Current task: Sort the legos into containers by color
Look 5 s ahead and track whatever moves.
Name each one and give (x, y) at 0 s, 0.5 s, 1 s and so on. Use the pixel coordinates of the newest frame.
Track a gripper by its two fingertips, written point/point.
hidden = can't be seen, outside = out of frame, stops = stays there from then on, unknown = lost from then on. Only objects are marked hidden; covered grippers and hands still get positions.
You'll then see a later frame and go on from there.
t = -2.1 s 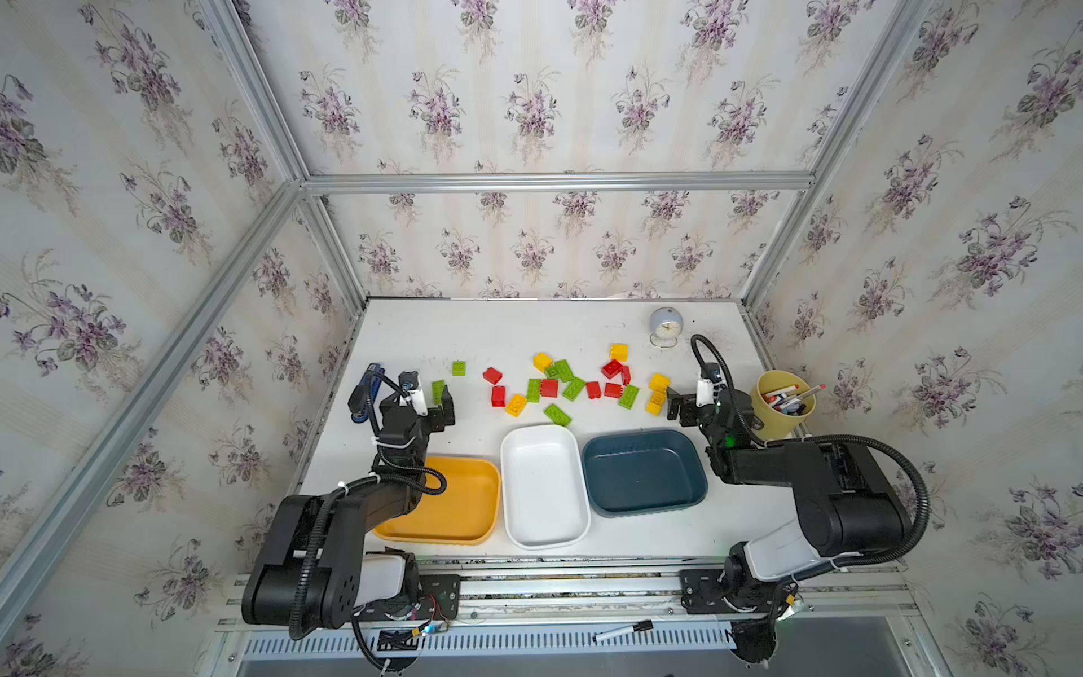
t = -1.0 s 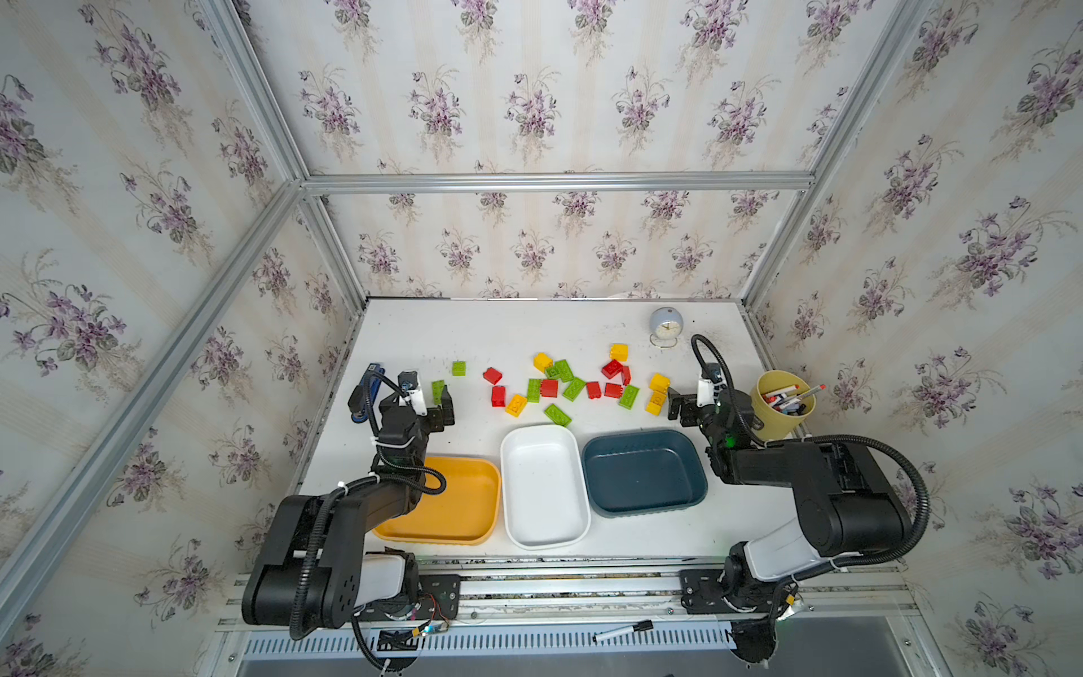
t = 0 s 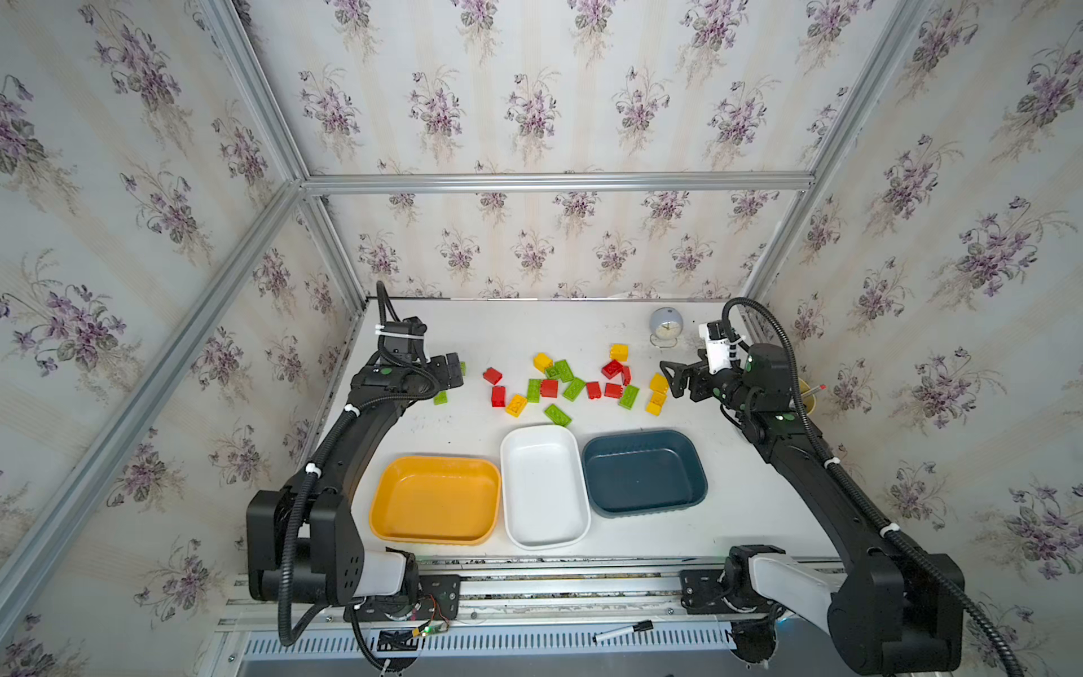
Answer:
long green lego brick: (440, 393) (440, 393) (440, 393) (440, 393) (438, 393) (436, 412) (436, 444) (435, 476) (441, 493) stops
robot's left gripper: (416, 378)/(457, 369) (411, 389)/(449, 379) (416, 398)/(452, 390) (420, 402)/(452, 396) (429, 396)/(447, 392) (432, 388)/(445, 385) (428, 413)/(442, 410) (425, 474)/(440, 468) (422, 488)/(447, 477) (431, 427)/(457, 418) (447, 374)/(472, 370)
robot's right gripper: (660, 364)/(695, 352) (636, 401)/(665, 389) (632, 405)/(661, 394) (630, 404)/(660, 393) (629, 404)/(659, 395) (625, 402)/(653, 394) (605, 402)/(627, 391) (600, 412)/(621, 398) stops

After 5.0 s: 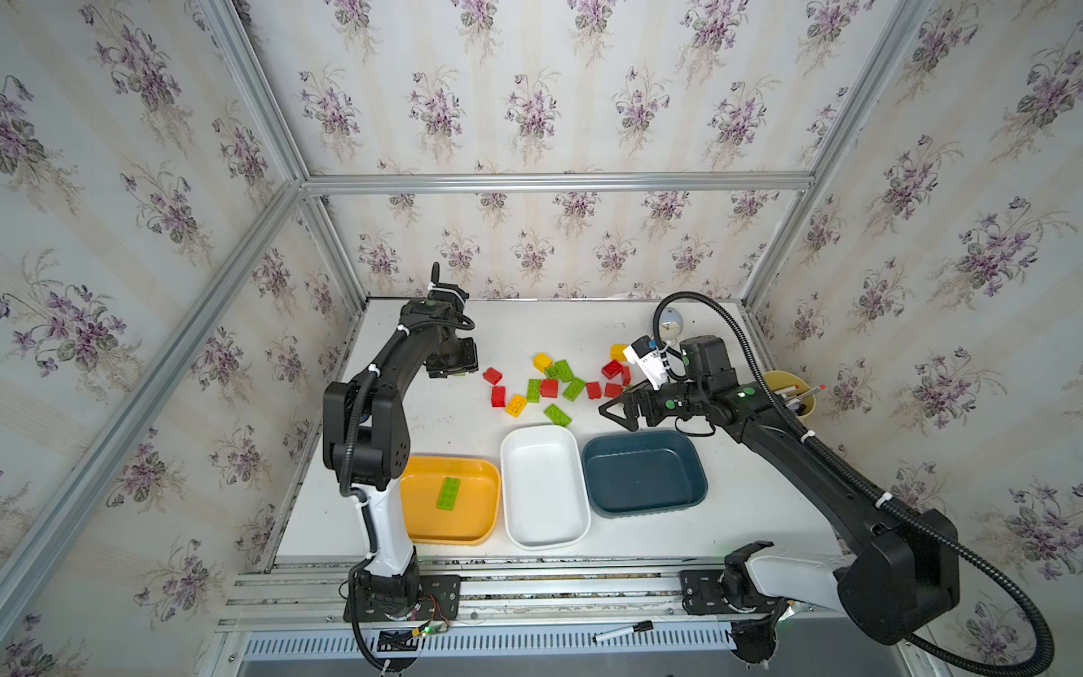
robot's right gripper: (600, 410)/(622, 396) (602, 410)/(626, 397) (602, 408)/(627, 395) (601, 405)/(626, 393) (600, 399)/(625, 387) (598, 391)/(624, 380) (598, 383)/(624, 373) stops

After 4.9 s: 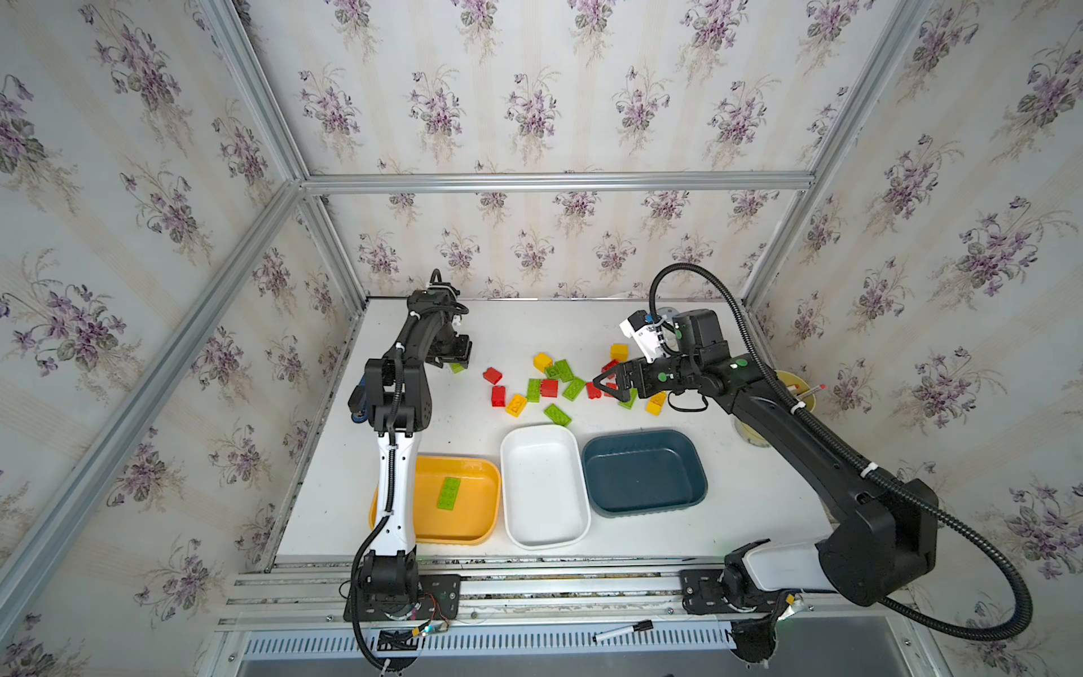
small square green lego brick: (457, 364) (452, 364) (452, 364) (450, 364) (447, 366) (440, 391) (429, 453) (419, 467) (409, 481) hidden hidden
robot's left gripper: (443, 365)/(467, 366) (442, 363)/(465, 361) (440, 366)/(461, 362) (443, 365)/(459, 360) (442, 363)/(454, 360) (436, 389)/(451, 387) (423, 462)/(439, 457) (419, 483)/(443, 474) (435, 434)/(465, 426) (475, 377)/(504, 370) (482, 381)/(507, 372)

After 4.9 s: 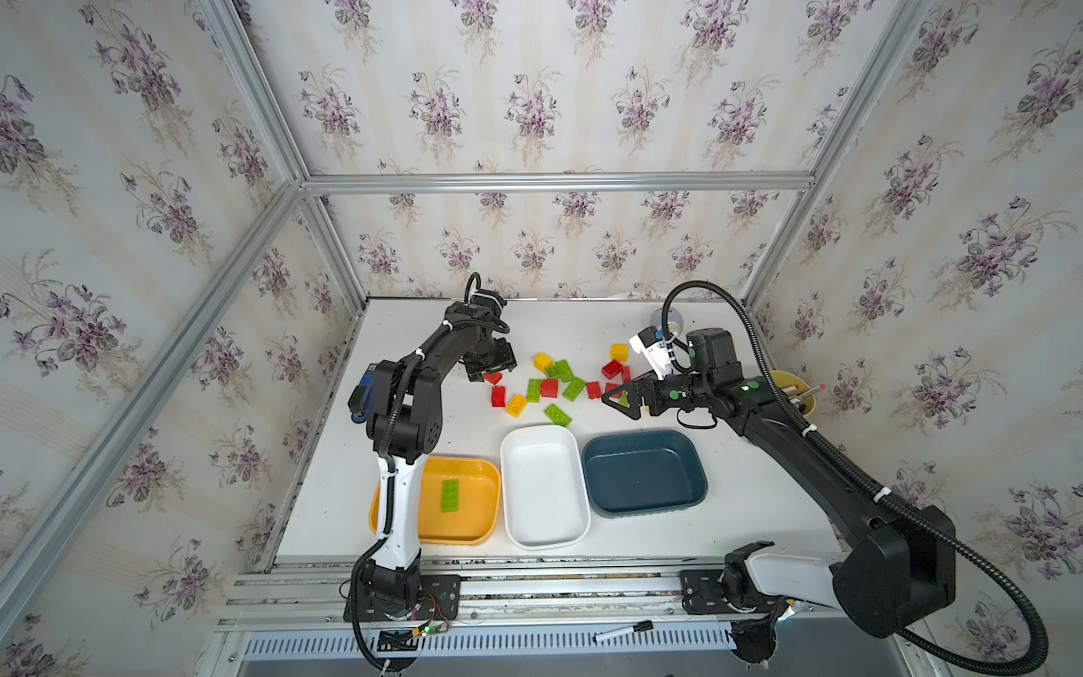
red lego brick: (492, 376) (492, 376) (490, 376) (486, 376) (487, 381) (510, 435) (534, 470) stops
robot's left gripper: (484, 379)/(509, 370) (481, 381)/(504, 371) (482, 384)/(499, 376) (483, 380)/(495, 375) (481, 374)/(494, 370) (503, 437)/(518, 434) (519, 465)/(541, 463) (503, 416)/(530, 413) (488, 394)/(512, 393) stops

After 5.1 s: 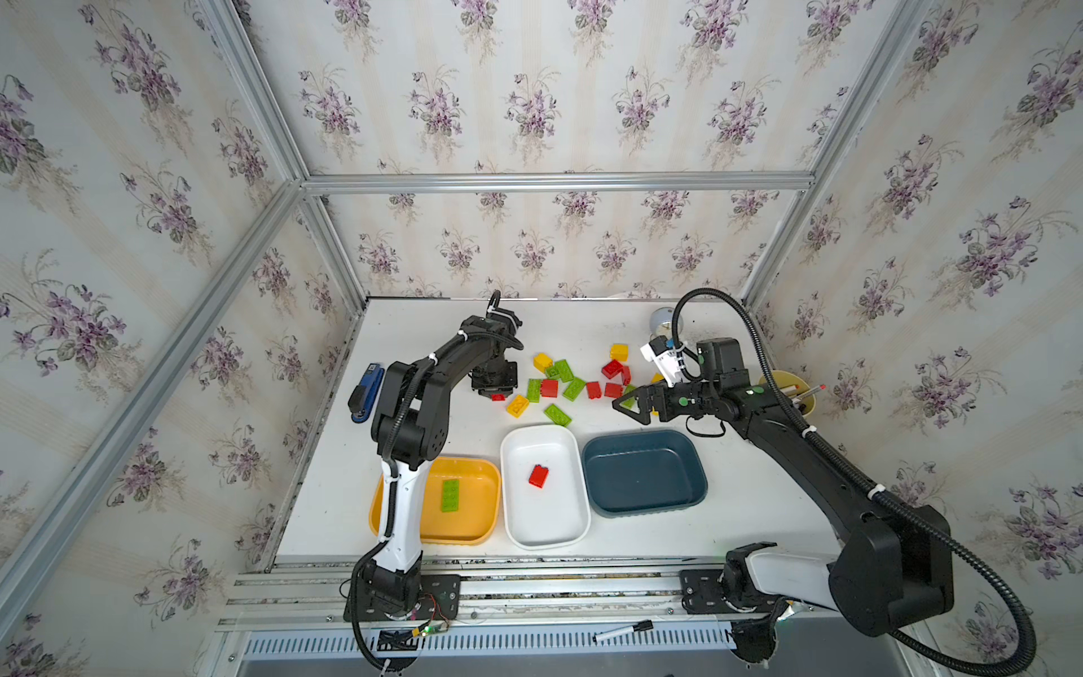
red lego brick: (498, 393) (510, 413) (519, 457) (522, 473) stops
yellow lego brick: (516, 405) (516, 405) hidden hidden (516, 405) (516, 405) (515, 405) (516, 394) (556, 415) (614, 460) (630, 484)
robot's left gripper: (493, 396)/(506, 395) (510, 415)/(524, 415) (518, 468)/(533, 468) (519, 437)/(546, 438) (507, 394)/(531, 399) (507, 400)/(528, 408) (509, 405)/(522, 410) (510, 392)/(522, 396) (547, 409)/(561, 412) (611, 456)/(625, 460) (586, 423)/(612, 430)
robot's right gripper: (614, 404)/(635, 397) (614, 404)/(635, 397) (615, 408)/(636, 401) (615, 409)/(637, 401) (615, 406)/(637, 398) (618, 408)/(640, 399) (620, 408)/(643, 399) (621, 409)/(644, 400) (627, 404)/(652, 396) (645, 414)/(671, 408) (646, 414)/(671, 409)

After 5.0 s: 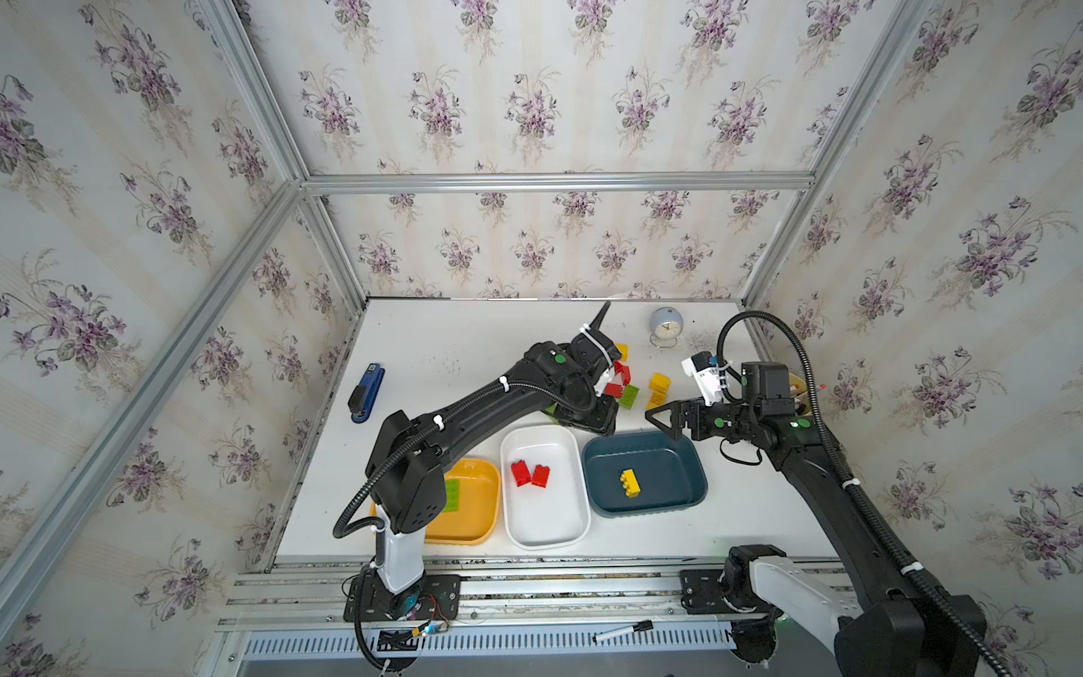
yellow lego brick: hidden hidden (543, 362) (543, 362) (543, 362) (541, 366) (530, 367) (526, 352) (562, 401) (606, 457) (601, 467)
robot's left gripper: (586, 423)/(612, 430) (538, 364)/(564, 363) (530, 366)/(553, 356) (531, 361)/(553, 350) (531, 363)/(551, 352) (529, 367)/(546, 358) (524, 367)/(535, 362) (521, 348)/(534, 344) (555, 395)/(571, 393) (602, 449)/(618, 450) (602, 443)/(626, 445)

